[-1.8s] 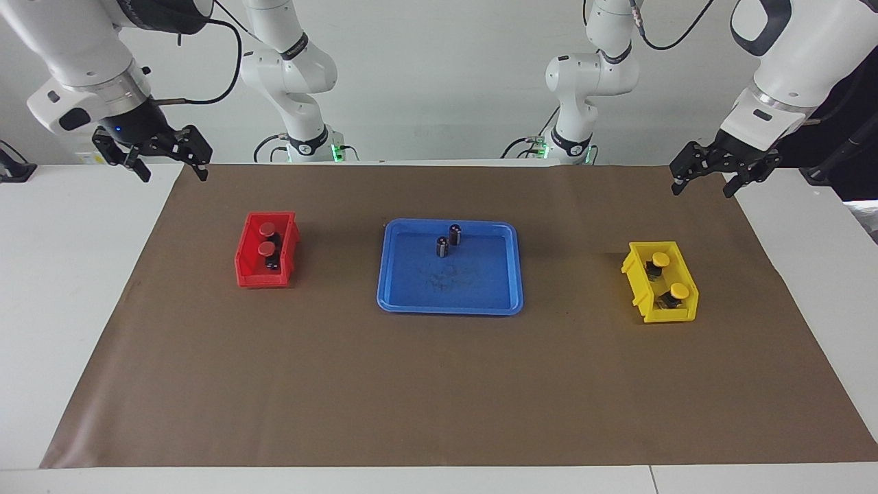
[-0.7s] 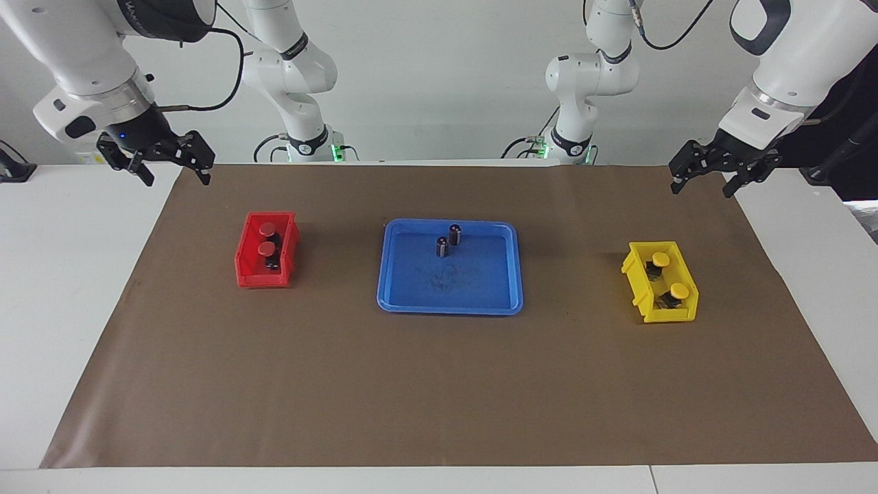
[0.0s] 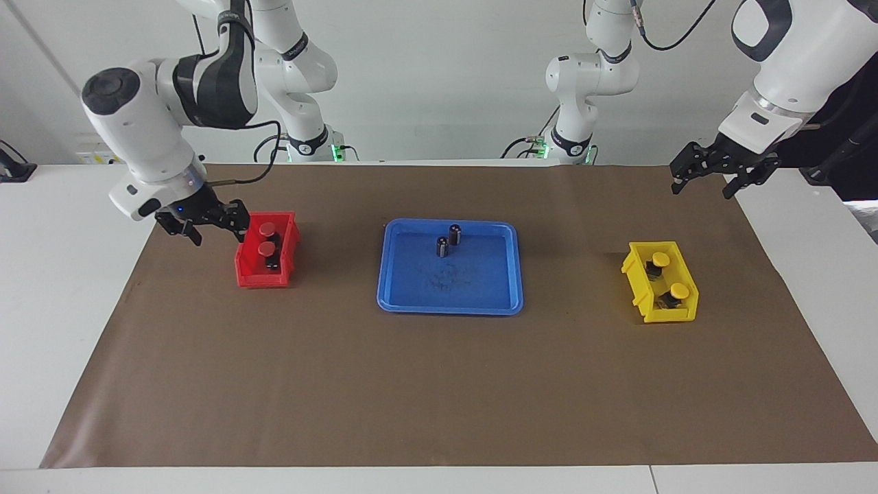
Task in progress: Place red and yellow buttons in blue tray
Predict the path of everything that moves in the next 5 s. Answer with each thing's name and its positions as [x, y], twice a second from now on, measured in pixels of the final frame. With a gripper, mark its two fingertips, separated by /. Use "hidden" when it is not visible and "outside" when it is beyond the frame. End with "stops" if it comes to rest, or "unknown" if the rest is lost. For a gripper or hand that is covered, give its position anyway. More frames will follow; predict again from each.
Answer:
red push button: [269, 255] [269, 255] [269, 255] [269, 255] [269, 255] [269, 255] [269, 255] [269, 255] [258, 245] [303, 247] [399, 256]
robot's left gripper: [678, 191]/[726, 194] [676, 188]/[723, 192] [679, 189]/[725, 192] [679, 189]/[725, 192] [679, 189]/[725, 192] [679, 189]/[725, 192] [678, 189]/[725, 192] [679, 189]/[725, 192] [679, 197]/[725, 200] [660, 257]/[699, 259] [664, 298]/[695, 297]
robot's right gripper: [199, 242]/[240, 239] [235, 259]/[268, 257] [251, 259]/[279, 257] [251, 258]/[279, 255] [251, 257]/[278, 254] [249, 256]/[275, 254] [251, 254]/[276, 252] [256, 254]/[275, 252] [249, 244]/[266, 243] [281, 242]/[301, 240] [412, 252]/[430, 252]

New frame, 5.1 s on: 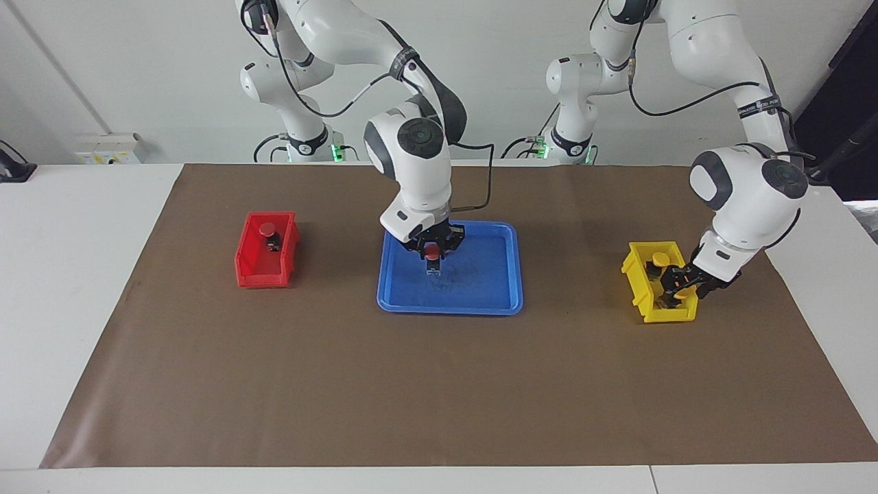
yellow push button: [674, 295] [674, 295] [674, 295] [674, 295] [674, 295] [620, 286] [530, 277] [478, 272] [470, 276] stops
robot's left gripper: [669, 298]/[700, 297] [668, 297]/[697, 294] [664, 294]/[693, 291] [666, 294]/[688, 292] [670, 293]/[686, 291] [644, 273]/[662, 271] [510, 266]/[528, 265] [469, 264]/[486, 265] [463, 271]/[479, 272] stops
robot's right gripper: [423, 257]/[441, 257] [428, 263]/[445, 263] [426, 268]/[443, 268] [399, 271]/[428, 271] [293, 241]/[325, 239] [239, 225]/[267, 222] [243, 229]/[269, 226] [250, 235]/[274, 232] [256, 235]/[280, 232] stops

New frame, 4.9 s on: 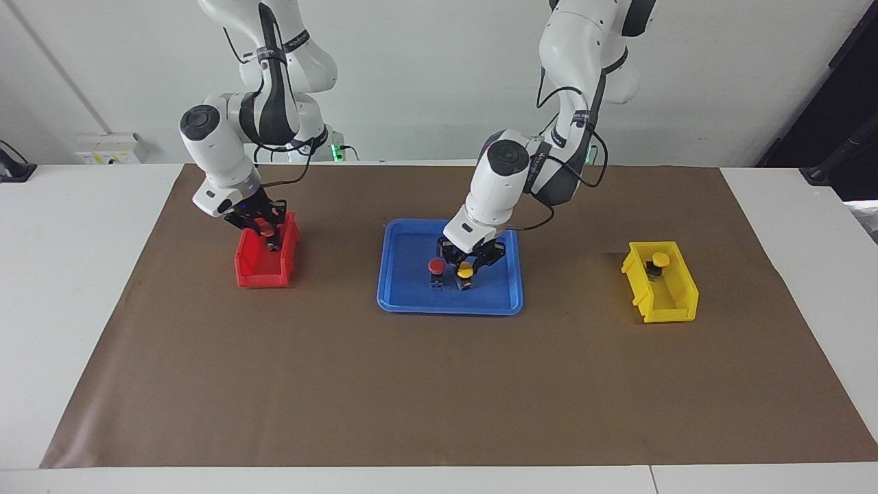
red push button: [270, 236] [257, 229] [338, 248] [397, 265] [399, 273] stops
robot's left gripper: [456, 271]/[472, 272] [463, 264]/[489, 264] [522, 239]/[563, 238] [622, 205]/[667, 207] [685, 210]/[730, 213] [667, 253]/[705, 252] [660, 271]/[689, 269] [654, 275]/[679, 272] [649, 273]/[672, 270] stops
robot's right gripper: [261, 234]/[277, 232] [241, 225]/[259, 222] [317, 240]/[336, 237] [392, 268]/[410, 266] [390, 270]/[407, 269] [391, 272]/[407, 270] [383, 272]/[414, 268] [320, 262]/[364, 263] [234, 217]/[283, 219] [161, 191]/[213, 193] [155, 179]/[205, 181]

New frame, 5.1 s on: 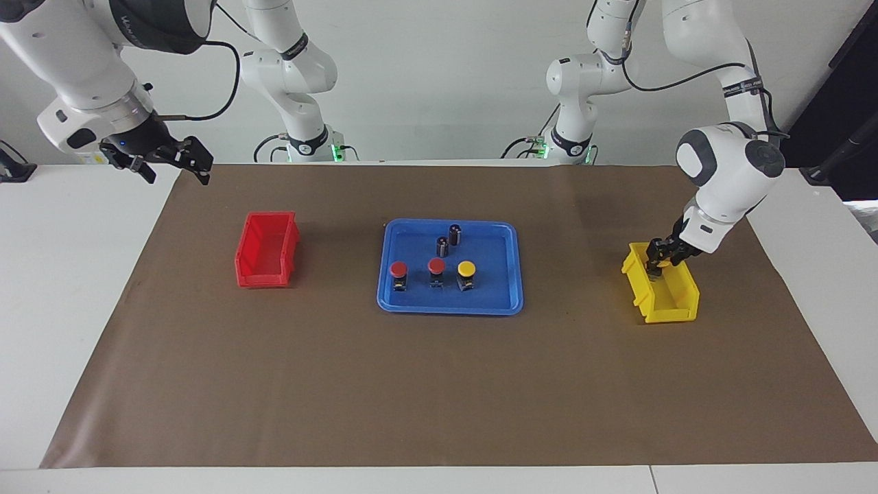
yellow push button: [657, 265] [655, 264] [612, 250] [538, 256] [500, 269] [495, 274] stops
robot's left gripper: [652, 267]/[674, 264] [655, 266]/[670, 264] [637, 239]/[656, 239] [521, 256]/[538, 253] [488, 269]/[504, 267] [488, 274]/[504, 271] [491, 275]/[506, 272] [486, 274]/[512, 270] [515, 266]/[553, 261] [598, 250]/[640, 246] [651, 209]/[694, 207]

